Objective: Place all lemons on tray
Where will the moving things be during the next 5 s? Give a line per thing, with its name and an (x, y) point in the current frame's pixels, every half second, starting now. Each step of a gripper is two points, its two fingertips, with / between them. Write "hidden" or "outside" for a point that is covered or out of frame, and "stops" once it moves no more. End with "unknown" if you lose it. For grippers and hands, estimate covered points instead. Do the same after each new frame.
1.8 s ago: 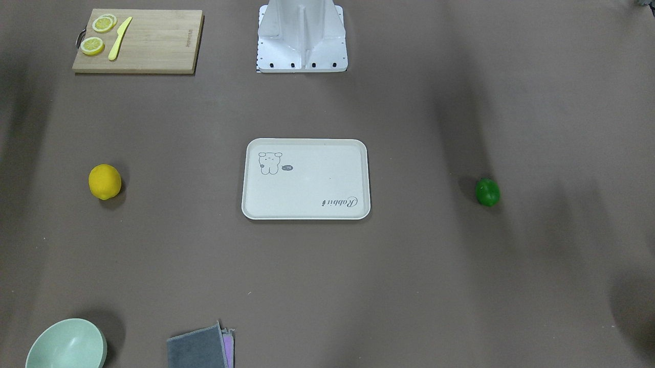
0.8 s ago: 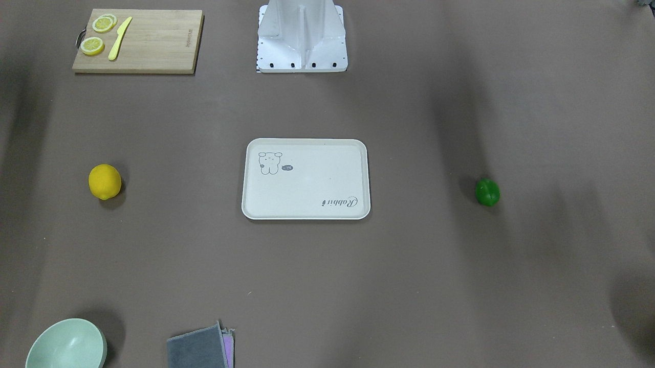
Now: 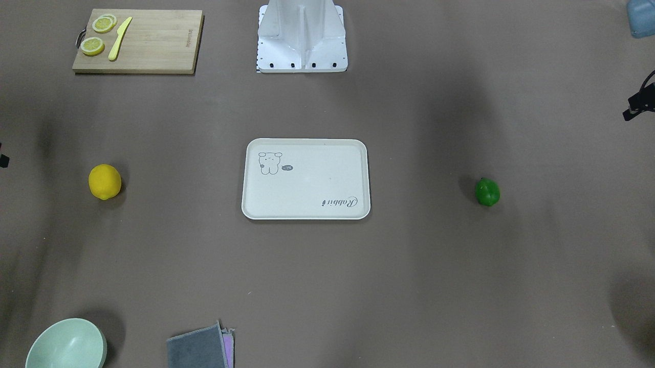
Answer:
yellow lemon: (104, 182) (104, 182) (104, 182) (104, 182) (104, 182) (104, 182) (104, 182) (109, 183) (125, 183) (168, 186) (221, 191)
green lime: (487, 192) (487, 192) (487, 192) (487, 192) (487, 192) (488, 192) (489, 193) (525, 173) (533, 153) (499, 148) (438, 150)
robot's left gripper: outside/(627, 117) (603, 134)/(566, 134) (537, 155)/(501, 154) (527, 182)/(493, 182) (503, 186)/(470, 187) (496, 188)/(470, 188) (500, 190)/(483, 190) (536, 167)/(515, 167) (543, 145)/(520, 146) (495, 140)/(473, 142) (445, 142)/(423, 144)
robot's right gripper: outside (57, 169)/(14, 172) (88, 172)/(48, 177) (104, 173)/(65, 178) (112, 173)/(75, 178) (118, 177)/(83, 183) (120, 179)/(87, 185) (122, 179)/(95, 185) (135, 176)/(108, 185) (190, 184)/(165, 199) (235, 188)/(209, 199)

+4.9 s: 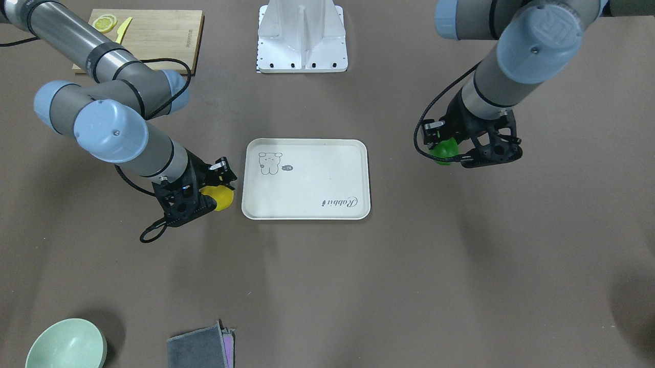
yellow lemon: (217, 192) (240, 187) (261, 183) stops
green lime: (444, 149) (413, 151) (383, 153) (361, 155) (343, 158) (331, 159) (322, 158) (315, 158) (309, 158) stops
robot's left gripper: (452, 142)/(431, 145) (416, 141)/(395, 145) (390, 144)/(370, 148) (366, 150)/(347, 153) (351, 155)/(333, 159) (339, 157)/(322, 161) (326, 153)/(308, 158) (318, 151)/(294, 158) (347, 157)/(312, 165) (445, 169)/(407, 172) (541, 165)/(502, 165)
robot's right gripper: (228, 189)/(202, 201) (262, 179)/(237, 188) (271, 176)/(247, 184) (276, 175)/(242, 187) (265, 185)/(229, 197) (220, 200)/(182, 210) (140, 198)/(102, 205) (85, 159)/(47, 171) (12, 152)/outside outside outside

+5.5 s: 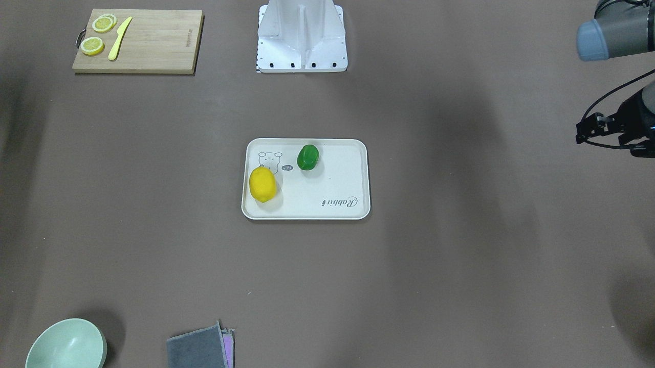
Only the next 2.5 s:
robot's left gripper: (614, 144)/(575, 142) outside/(627, 124) outside outside stops

